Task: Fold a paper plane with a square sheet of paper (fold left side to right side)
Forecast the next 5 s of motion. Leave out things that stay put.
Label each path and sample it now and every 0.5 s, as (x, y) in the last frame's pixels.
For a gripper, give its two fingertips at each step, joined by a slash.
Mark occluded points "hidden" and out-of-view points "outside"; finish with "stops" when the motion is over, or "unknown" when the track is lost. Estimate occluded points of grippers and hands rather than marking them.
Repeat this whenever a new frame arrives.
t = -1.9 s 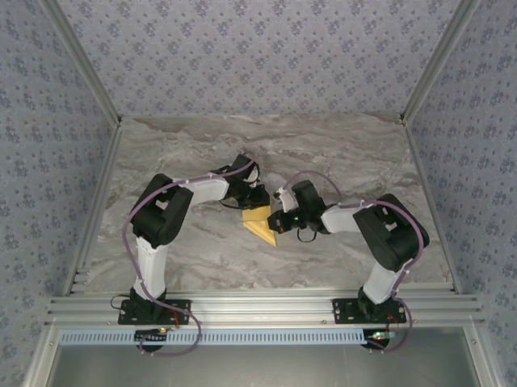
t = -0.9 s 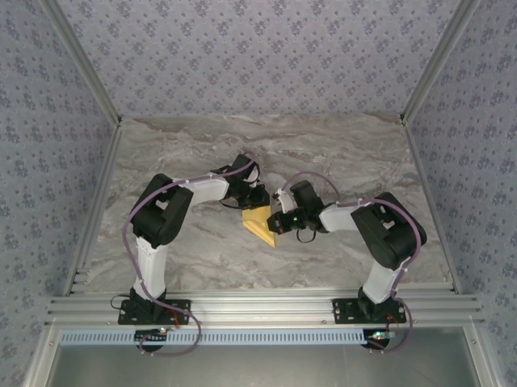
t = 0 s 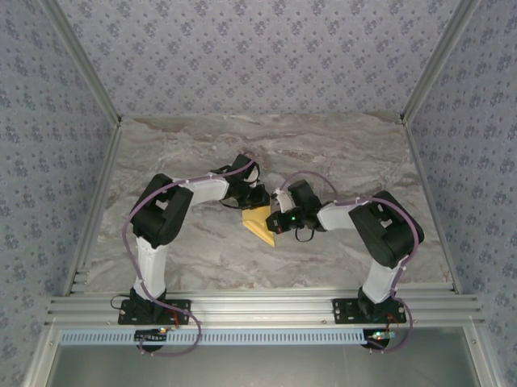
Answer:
robot's left gripper: (266, 206)/(268, 205) (256, 197)/(264, 195) (252, 220)/(255, 219) (258, 223)/(260, 222) (256, 227)/(258, 227) stops
robot's right gripper: (265, 226)/(265, 226) (265, 226)/(266, 226) (265, 226)/(265, 226) (265, 226)/(265, 226) (265, 226)/(265, 226) (264, 224)/(269, 222) (261, 233)/(266, 232) (262, 242)/(266, 242) (263, 245)/(268, 244) (267, 250)/(271, 249) (269, 243)/(270, 243)

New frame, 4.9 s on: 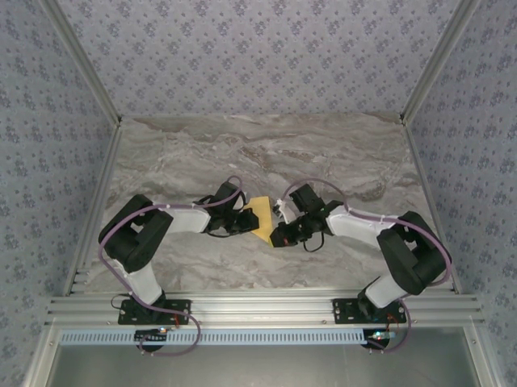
robot's left gripper: (257, 227)/(258, 227) (257, 227)/(258, 226) (257, 227)/(259, 226) (265, 238)/(266, 238) (265, 238)/(266, 238) (264, 237)/(264, 237) (253, 228)/(253, 228) (243, 221)/(243, 221) (230, 216)/(237, 214) (239, 226)/(249, 221) (244, 224)/(256, 219)
robot's right gripper: (270, 245)/(270, 245) (272, 244)/(272, 244) (272, 244)/(273, 244) (272, 244)/(273, 244) (272, 244)/(273, 244) (272, 244)/(273, 244) (272, 244)/(272, 244) (272, 244)/(272, 244) (271, 239)/(278, 239) (265, 224)/(275, 222) (271, 221)/(272, 221)

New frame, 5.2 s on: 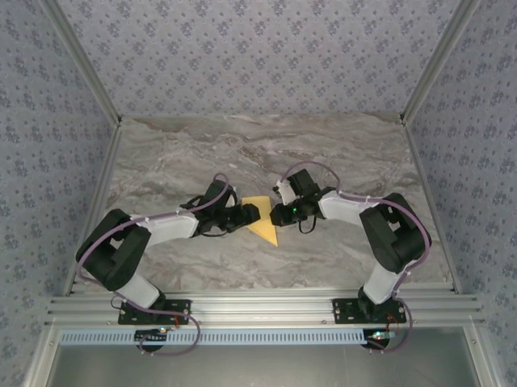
robot's left gripper: (246, 223)/(259, 217) (250, 222)/(262, 217) (253, 221)/(261, 216) (256, 216)/(263, 212) (257, 215)/(264, 211) (257, 216)/(264, 212) (253, 219)/(262, 213) (241, 219)/(250, 213) (247, 222)/(254, 217) (252, 222)/(260, 217) (253, 222)/(261, 217)
robot's right gripper: (271, 220)/(273, 220) (272, 220)/(273, 220) (274, 217)/(285, 214) (265, 238)/(275, 230) (263, 238)/(273, 230) (266, 235)/(273, 229) (267, 234)/(269, 233) stops

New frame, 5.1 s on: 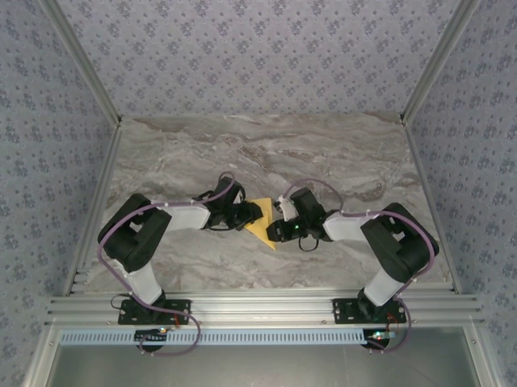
robot's left gripper: (253, 222)/(261, 217) (253, 222)/(261, 217) (253, 222)/(261, 217) (253, 222)/(261, 217) (253, 222)/(261, 217) (253, 222)/(261, 217) (253, 222)/(261, 217) (253, 222)/(261, 217) (253, 222)/(261, 217) (252, 218)/(260, 214) (262, 207)/(268, 204)
robot's right gripper: (266, 235)/(270, 234) (268, 212)/(276, 213) (265, 218)/(270, 219) (268, 218)/(268, 219) (269, 220)/(270, 220) stops

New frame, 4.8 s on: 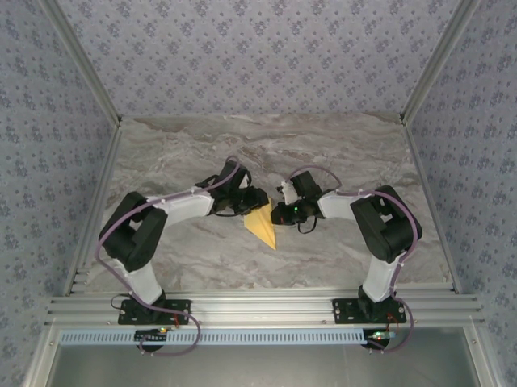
robot's left gripper: (261, 206)/(267, 203) (260, 210)/(266, 207) (257, 213)/(263, 210) (257, 213)/(261, 211) stops
robot's right gripper: (271, 222)/(271, 222) (271, 222)/(271, 222) (270, 222)/(271, 222) (271, 217)/(277, 217) (268, 224)/(270, 224) (265, 233)/(267, 233) (267, 236)/(269, 236) (268, 238)/(270, 238) (268, 240)/(270, 240) (268, 241)/(269, 241) (270, 244)/(271, 243)

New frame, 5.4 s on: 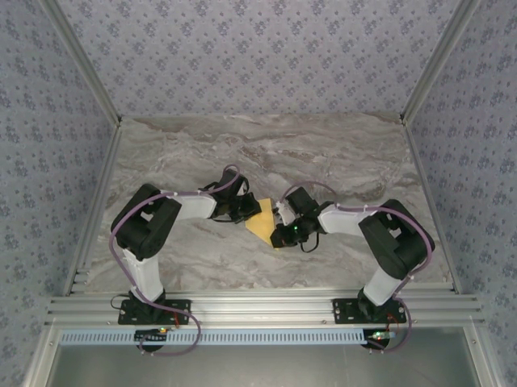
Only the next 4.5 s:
robot's left gripper: (258, 213)/(258, 213) (258, 213)/(258, 213) (258, 213)/(258, 213) (257, 213)/(258, 213) (264, 221)/(265, 221) (270, 226)/(270, 226) (269, 226)/(269, 226) (258, 214)/(258, 214) (254, 207)/(254, 207) (243, 192)/(243, 192)

